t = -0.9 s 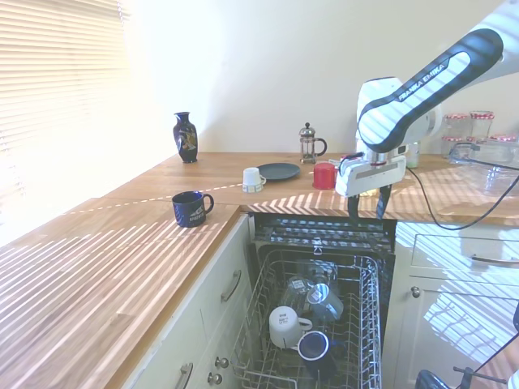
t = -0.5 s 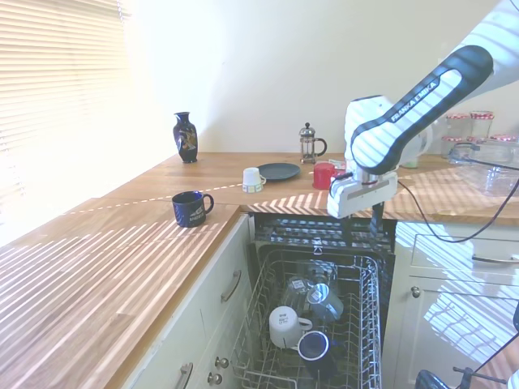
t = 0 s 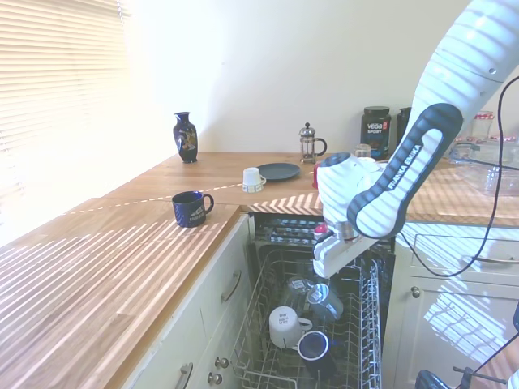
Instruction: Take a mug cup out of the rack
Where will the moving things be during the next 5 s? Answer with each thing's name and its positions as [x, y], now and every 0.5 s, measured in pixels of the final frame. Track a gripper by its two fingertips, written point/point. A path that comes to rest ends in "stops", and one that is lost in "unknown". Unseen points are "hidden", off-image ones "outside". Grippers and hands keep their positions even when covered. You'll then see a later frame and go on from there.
gripper: [362, 280]/[341, 297] [349, 296]/[329, 313] [352, 300]/[332, 317] [352, 302]/[334, 319] [351, 304]/[334, 322] [350, 303]/[334, 321] [337, 306]/[330, 315] [335, 309]/[333, 311] [335, 309]/[335, 309] [338, 309]/[337, 309] [336, 301]/[336, 301]

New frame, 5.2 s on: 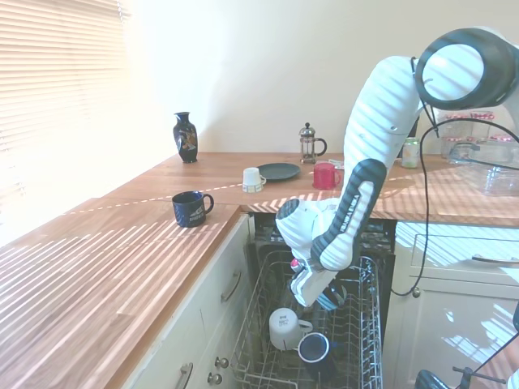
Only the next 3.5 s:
light blue mug: [328, 294] [324, 281] [334, 220] [328, 186] [320, 190] [311, 191] [311, 186] [311, 186]
gripper: [338, 300]/[337, 301] [335, 289]/[335, 289] [347, 231]/[347, 231] [340, 196]/[339, 196] [328, 202]/[328, 202] [322, 204]/[321, 204] [320, 198]/[320, 198] [320, 198]/[319, 198]

